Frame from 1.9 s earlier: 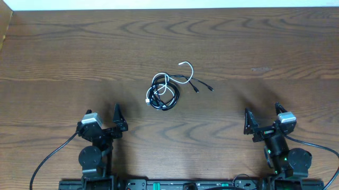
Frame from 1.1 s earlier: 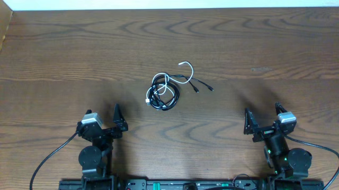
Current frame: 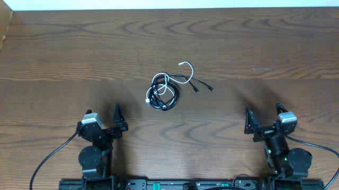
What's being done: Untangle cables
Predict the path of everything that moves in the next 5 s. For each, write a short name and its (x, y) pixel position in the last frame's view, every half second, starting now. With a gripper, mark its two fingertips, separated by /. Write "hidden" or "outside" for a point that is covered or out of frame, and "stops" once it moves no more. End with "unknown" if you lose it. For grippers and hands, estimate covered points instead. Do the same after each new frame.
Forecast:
robot's left gripper: (91, 110)/(117, 105) (91, 110)/(117, 105) (86, 107)/(114, 103) (94, 92)/(122, 90) (105, 90)/(130, 86) (120, 104)/(136, 96) (139, 94)/(140, 94) (140, 87)/(147, 83) (143, 91)/(151, 88) (149, 95)/(154, 93) (151, 95)/(155, 94)
robot's right gripper: (248, 108)/(275, 104) (250, 106)/(278, 103) (257, 101)/(288, 96) (257, 91)/(289, 85) (243, 64)/(270, 53) (232, 66)/(252, 59) (236, 68)/(236, 68) (207, 85)/(208, 85) (192, 92)/(196, 91) (186, 95)/(190, 95) (183, 103)/(188, 104)

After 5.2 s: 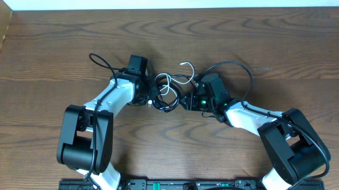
white cable: (169, 84) (168, 84) (168, 85) (170, 86) (172, 86) (171, 87) (166, 88) (163, 87) (162, 87) (164, 87) (165, 88)
robot's left gripper: (151, 95)/(155, 94) (150, 96)/(155, 94) (149, 97)/(154, 95) (151, 98)/(158, 95) (153, 98)/(159, 95) (155, 96)/(156, 95) (145, 82)/(146, 82) (139, 85)/(139, 85) (130, 86)/(131, 86) (131, 92)/(133, 91) (137, 93)/(142, 92)
robot's right gripper: (178, 100)/(185, 101) (169, 100)/(184, 102) (175, 94)/(188, 96) (178, 91)/(190, 94) (176, 102)/(184, 103) (179, 104)/(180, 104) stops

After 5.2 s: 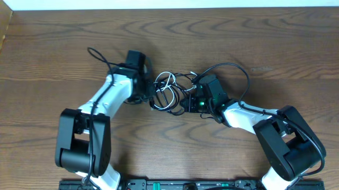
black cable: (171, 95) (171, 95) (172, 95) (173, 95) (173, 94) (174, 93) (177, 91) stops
white cable: (166, 89) (168, 89) (169, 88) (170, 88) (171, 87) (171, 86) (174, 85) stops
robot's left gripper: (148, 96)/(152, 95) (152, 98)/(156, 97) (151, 102)/(156, 102) (155, 101)/(156, 100) (152, 97)/(153, 96) (158, 95)/(159, 94) (161, 89)/(162, 88) (149, 86)/(150, 86) (143, 90)/(156, 85) (147, 90)/(159, 86) (147, 102)/(160, 98)
robot's right gripper: (180, 103)/(180, 103) (181, 103)/(181, 103) (181, 103)/(181, 103) (181, 103)/(181, 103) (171, 101)/(183, 102) (168, 96)/(178, 98) (178, 100)/(181, 100) (178, 103)/(180, 103) (181, 92)/(188, 93) (196, 79)/(203, 81) (187, 90)/(196, 91)

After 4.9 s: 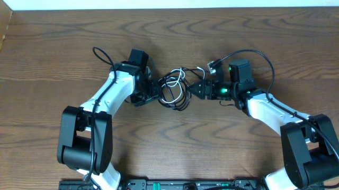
black cable: (176, 90) (176, 90) (176, 90) (176, 90) (176, 90) (186, 84) (202, 71) (210, 80) (214, 83) (214, 85) (213, 89)
white cable: (175, 84) (175, 84) (175, 84) (175, 84) (175, 84) (183, 77) (197, 64) (205, 70) (209, 73) (209, 75) (209, 79)
robot's left gripper: (149, 101)/(162, 97) (146, 101)/(159, 97) (137, 91)/(151, 88) (124, 90)/(136, 86) (129, 89)/(141, 85) (134, 88)/(145, 84) stops
robot's right gripper: (188, 88)/(196, 89) (190, 92)/(205, 93) (187, 73)/(200, 74) (177, 80)/(193, 79) (181, 87)/(192, 85) (197, 96)/(197, 96) (208, 64)/(208, 64) (220, 79)/(220, 79) (216, 70)/(228, 68) (200, 79)/(206, 79) (198, 104)/(198, 104)

